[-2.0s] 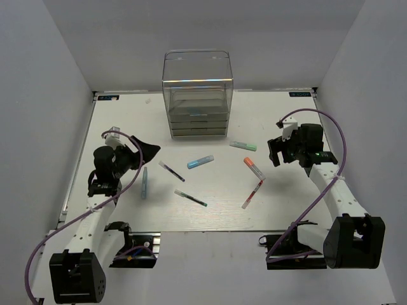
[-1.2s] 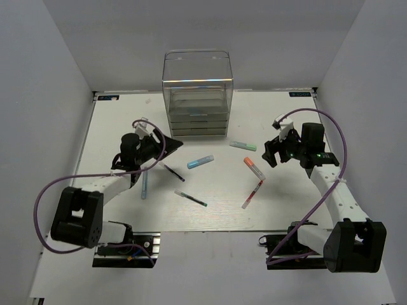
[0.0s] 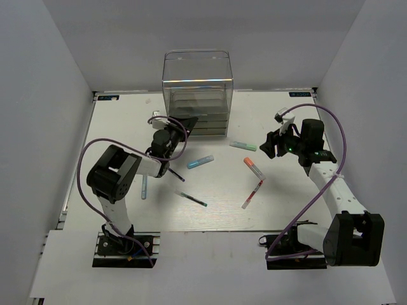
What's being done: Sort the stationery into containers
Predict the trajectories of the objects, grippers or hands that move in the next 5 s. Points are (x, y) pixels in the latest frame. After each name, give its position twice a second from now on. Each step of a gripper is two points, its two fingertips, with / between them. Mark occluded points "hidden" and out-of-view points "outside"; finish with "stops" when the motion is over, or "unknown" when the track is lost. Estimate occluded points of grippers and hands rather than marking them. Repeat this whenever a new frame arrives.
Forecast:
robot's left gripper: (194, 122)/(197, 118) (194, 120)/(196, 115) (195, 118)/(196, 114) (195, 118)/(196, 114) (195, 115)/(195, 113) (194, 113)/(194, 112) (195, 112)/(195, 112) (196, 111)/(196, 111) (197, 111)/(197, 111) (199, 110)/(199, 110) (200, 108)/(200, 108)

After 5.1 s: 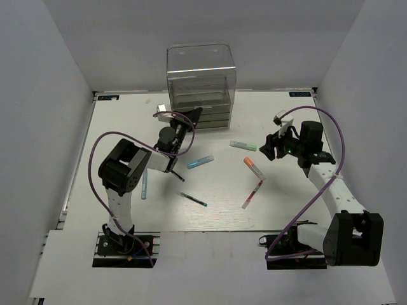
green highlighter: (243, 146) (243, 146) (243, 146) (243, 146) (243, 146) (243, 146) (243, 146) (243, 146) (243, 145) (243, 144) (235, 130)
robot's left gripper: (200, 108)/(200, 108) (200, 106)/(200, 106) (200, 104)/(200, 104) (200, 102)/(200, 102) (200, 98)/(200, 98) (200, 98)/(200, 97) (199, 97)/(199, 97) (199, 95)/(199, 95) stops
robot's right gripper: (260, 148)/(270, 141) (259, 153)/(269, 144) (259, 154)/(268, 144) (254, 157)/(262, 145) (252, 157)/(260, 144) (251, 157)/(260, 142) (248, 152)/(255, 136) (246, 154)/(251, 140) (246, 152)/(249, 143) (246, 153)/(247, 150) (239, 130)/(240, 125)

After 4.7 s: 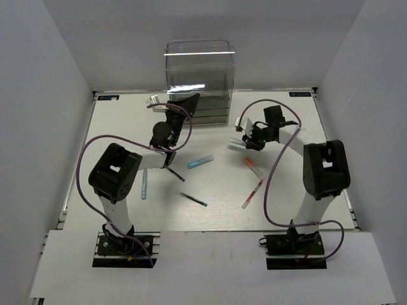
green highlighter: (244, 144) (231, 122) (222, 114) (215, 111) (210, 105) (210, 100) (209, 94) (209, 94) (208, 95) (206, 98) (206, 98)
robot's right gripper: (246, 147)/(247, 143) (234, 125)/(236, 121) (227, 113)/(228, 109) (220, 113)/(220, 109) (216, 105)/(216, 102) (214, 96)/(214, 93) (215, 96)/(214, 93) (216, 96)/(215, 94) (217, 97)/(214, 92) (218, 99)/(214, 90) (217, 117)/(215, 112)

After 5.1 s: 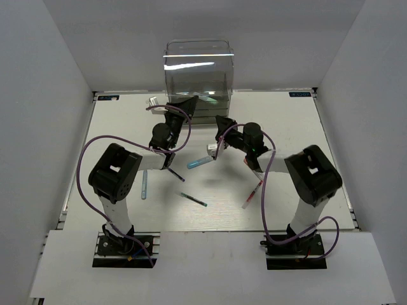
orange highlighter: (254, 168) (254, 168) (254, 168) (254, 168) (254, 168) (254, 168) (252, 169) (244, 142) (227, 119) (215, 106) (209, 99)
robot's right gripper: (216, 118)/(216, 117) (214, 150)/(210, 131) (222, 160)/(219, 150) (237, 167)/(241, 155) (248, 172)/(258, 161) (253, 175)/(261, 168) (255, 177)/(257, 174) (251, 143)/(252, 138) (232, 117)/(232, 113) (219, 107)/(219, 103) (213, 95)/(213, 92)

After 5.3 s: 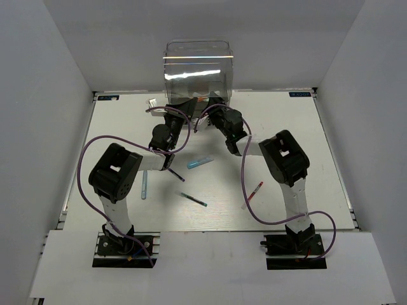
orange highlighter: (207, 97) (207, 94) (208, 93) (206, 100) (205, 103) stops
robot's right gripper: (212, 95)/(211, 92) (214, 93)/(214, 90) (216, 92)/(215, 89) (217, 92)/(213, 85) (217, 96)/(213, 88) (217, 111)/(214, 102) (219, 118)/(219, 112) (212, 149)/(208, 134) (214, 160)/(207, 147) (212, 166)/(205, 155) (211, 164)/(206, 154)

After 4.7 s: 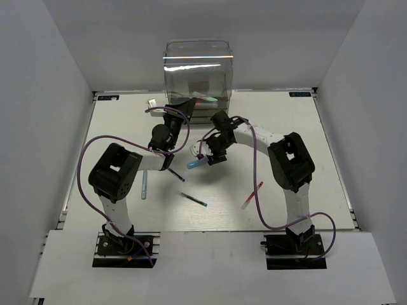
blue highlighter: (200, 162) (201, 163) (207, 167) (208, 128) (208, 105) (206, 97) (205, 95) (205, 95) (205, 95) (204, 96) (202, 98)
robot's right gripper: (211, 164)/(205, 152) (211, 163)/(208, 158) (216, 165)/(215, 162) (217, 128)/(218, 124) (217, 110)/(218, 107) (216, 100)/(216, 97) (216, 96)/(217, 93) (216, 96)/(215, 93) (215, 95)/(214, 93) (217, 95)/(214, 91) (218, 97)/(213, 89)

